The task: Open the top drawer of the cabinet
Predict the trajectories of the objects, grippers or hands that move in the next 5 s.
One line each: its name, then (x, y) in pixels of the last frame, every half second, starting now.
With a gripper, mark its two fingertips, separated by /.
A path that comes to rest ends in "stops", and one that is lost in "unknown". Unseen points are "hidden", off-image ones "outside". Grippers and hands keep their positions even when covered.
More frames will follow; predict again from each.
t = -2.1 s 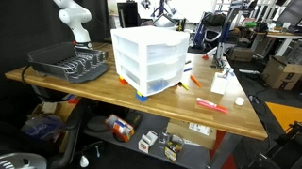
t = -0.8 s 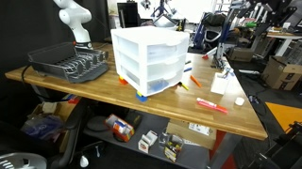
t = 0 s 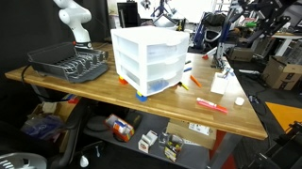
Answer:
gripper: (248, 41)/(232, 24) (225, 52)/(212, 29) (206, 55)/(195, 31) (190, 57)/(179, 38) (185, 57)/(174, 41) (191, 49)/(182, 33) (191, 49)/(182, 33) (191, 47)/(182, 30) (186, 56)/(176, 38) (187, 50)/(178, 32) (183, 56)/(174, 40)

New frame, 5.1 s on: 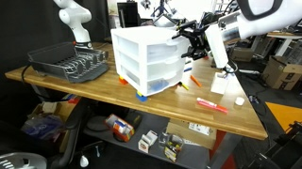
translucent plastic drawer: (152, 46) (151, 46) (150, 45) (150, 45) (153, 46) (155, 46) (158, 47) (162, 49) (166, 50) (169, 51) (173, 53)
gripper: (183, 57)/(174, 41) (178, 48)/(173, 38) (176, 45)/(174, 40) (176, 45)/(174, 40) (178, 45)/(176, 41) (183, 46)/(181, 41) (188, 48)/(186, 44) (194, 49)/(192, 45) (200, 50)/(198, 45) (205, 51)/(202, 46) (209, 52)/(206, 48)

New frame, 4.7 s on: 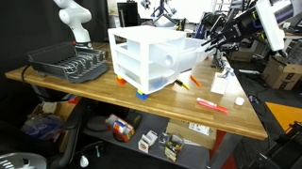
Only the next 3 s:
gripper: (206, 51)/(203, 47) (210, 53)/(208, 48) (213, 54)/(209, 49) (219, 56)/(209, 41) (227, 58)/(213, 42) (247, 46)/(234, 29) (265, 53)/(249, 38)

